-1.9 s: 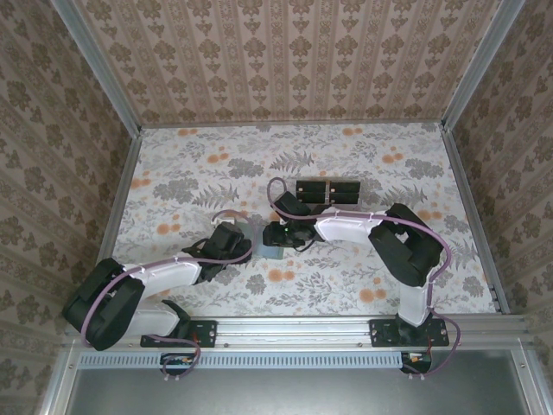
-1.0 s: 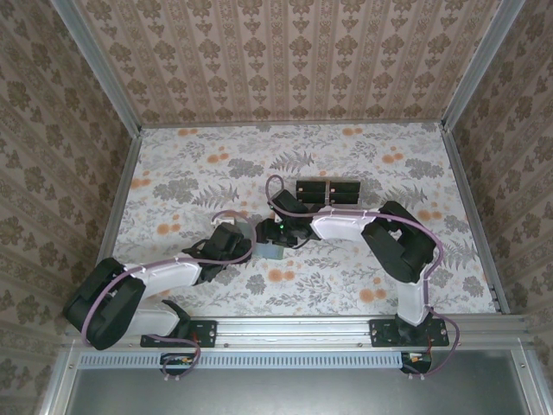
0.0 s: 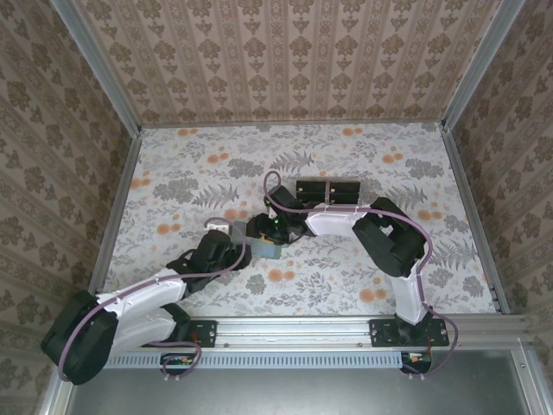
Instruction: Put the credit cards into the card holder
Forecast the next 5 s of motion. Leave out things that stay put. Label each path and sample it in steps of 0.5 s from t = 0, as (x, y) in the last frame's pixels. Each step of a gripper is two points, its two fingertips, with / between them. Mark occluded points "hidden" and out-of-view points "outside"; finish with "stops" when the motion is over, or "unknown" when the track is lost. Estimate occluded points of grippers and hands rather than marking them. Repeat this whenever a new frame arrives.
robot's left gripper: (224, 249)/(246, 249) (228, 248)/(250, 248) (227, 245)/(248, 244) (227, 243)/(248, 243) (227, 243)/(248, 243) (225, 244)/(248, 243) (205, 242)/(230, 238) (201, 249)/(227, 245) (204, 250)/(230, 247) (219, 245)/(245, 243) (226, 244)/(253, 245)
robot's right gripper: (248, 235)/(262, 239) (247, 233)/(261, 238) (250, 230)/(264, 235) (254, 230)/(268, 234) (254, 232)/(268, 237) (246, 227)/(260, 231) (231, 222)/(245, 225) (241, 236)/(255, 237) (251, 241)/(266, 240) (266, 235)/(282, 234) (268, 238)/(284, 237)

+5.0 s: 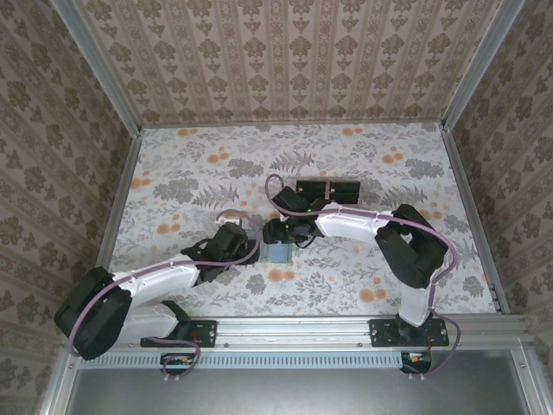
robot's left gripper: (226, 244)/(253, 245) (231, 240)/(258, 244) (239, 240)/(265, 246) (238, 245)/(263, 251) (237, 245)/(262, 250) (237, 245)/(262, 250) (237, 244)/(263, 250) (237, 244)/(262, 249) (229, 241)/(255, 245) (215, 244)/(244, 245) (212, 241)/(242, 239)
robot's right gripper: (268, 238)/(284, 237) (266, 238)/(281, 239) (260, 237)/(274, 239) (259, 237)/(273, 239) (262, 234)/(277, 236) (266, 240)/(282, 242) (261, 238)/(276, 241) (258, 238)/(273, 240) (250, 235)/(265, 238) (237, 231)/(252, 232) (284, 212)/(301, 206)

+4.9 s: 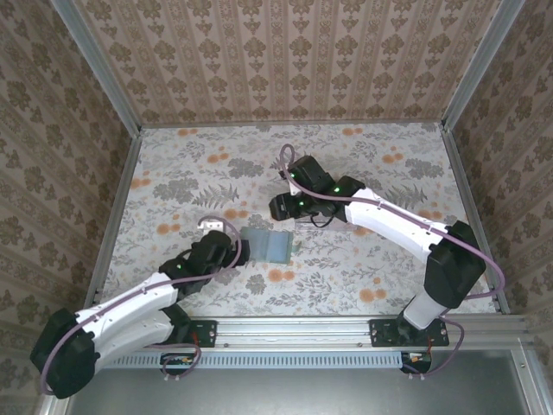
pale pink credit card: (309, 218) (309, 218) hidden hidden hidden hidden hidden hidden (270, 245) (275, 245) (279, 244)
robot's left gripper: (212, 244)/(242, 243) (210, 237)/(240, 234) (210, 239)/(239, 236) (211, 240)/(240, 237) (213, 239)/(242, 236) (214, 238)/(243, 235) (209, 236)/(238, 232) (203, 238)/(233, 233) (203, 239)/(233, 234) (204, 239)/(234, 236) (214, 240)/(244, 239)
robot's right gripper: (274, 211)/(290, 207) (307, 219)/(317, 208) (310, 226)/(316, 216) (313, 227)/(317, 221) (311, 222)/(311, 222) (303, 217)/(303, 217) (285, 209)/(285, 209) (275, 234)/(275, 234) (269, 242)/(269, 242) (277, 248)/(278, 248) (277, 248)/(277, 248)

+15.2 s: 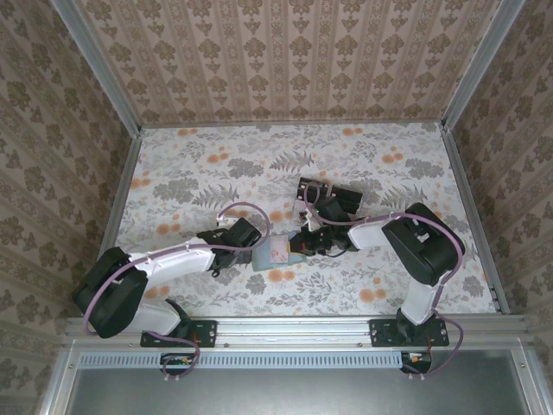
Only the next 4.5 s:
pale pink credit card: (279, 249) (279, 250) (279, 250) (278, 251) (273, 252) (271, 252) (271, 252) (267, 252) stops
robot's right gripper: (288, 250)/(288, 250) (288, 247)/(288, 247) (289, 251)/(290, 251) (287, 249)/(287, 250) (278, 250)/(282, 251) (282, 241)/(287, 241) (281, 247)/(282, 247) (275, 250)/(276, 250) (265, 247)/(266, 247) (272, 243)/(274, 243)

